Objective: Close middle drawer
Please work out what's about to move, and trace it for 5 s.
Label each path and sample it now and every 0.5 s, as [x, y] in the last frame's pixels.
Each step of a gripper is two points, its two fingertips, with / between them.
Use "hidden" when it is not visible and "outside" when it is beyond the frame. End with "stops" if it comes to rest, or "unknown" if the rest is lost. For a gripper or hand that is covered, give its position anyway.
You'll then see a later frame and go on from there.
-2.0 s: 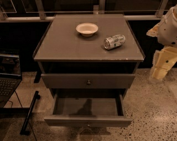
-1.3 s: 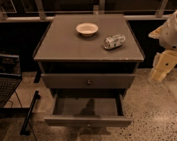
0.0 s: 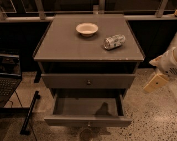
robot gripper: [150, 63]/[145, 91] [147, 71]/[144, 90] [145, 80]/[144, 90] [141, 89]/[142, 93] [137, 100]/[137, 104] [133, 108]/[133, 111] [131, 108]/[131, 112] [132, 116]/[132, 119] [131, 122]/[131, 125] [128, 124]/[128, 127] [126, 124]/[126, 126]

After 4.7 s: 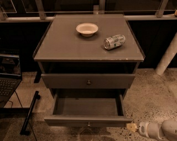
gray wooden drawer with knob: [88, 109] [88, 109] [88, 107] [88, 105] [88, 103] [88, 102] [88, 101] [88, 100] [88, 97] [89, 96] [89, 96]
robot gripper: [127, 124]/[127, 127] [125, 123]/[125, 126] [122, 121]/[122, 124] [120, 118]/[120, 121] [118, 116]/[118, 118] [115, 114]/[115, 116] [114, 113]/[114, 115] [113, 111]/[113, 113] [111, 105]/[111, 107] [109, 101]/[109, 104] [109, 103]/[110, 105]

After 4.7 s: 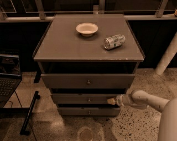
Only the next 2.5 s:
robot gripper: [108, 100]/[108, 102] [110, 104]/[110, 106] [112, 107]/[112, 109] [113, 109]/[113, 111] [111, 110]/[111, 112] [110, 110]/[109, 112]

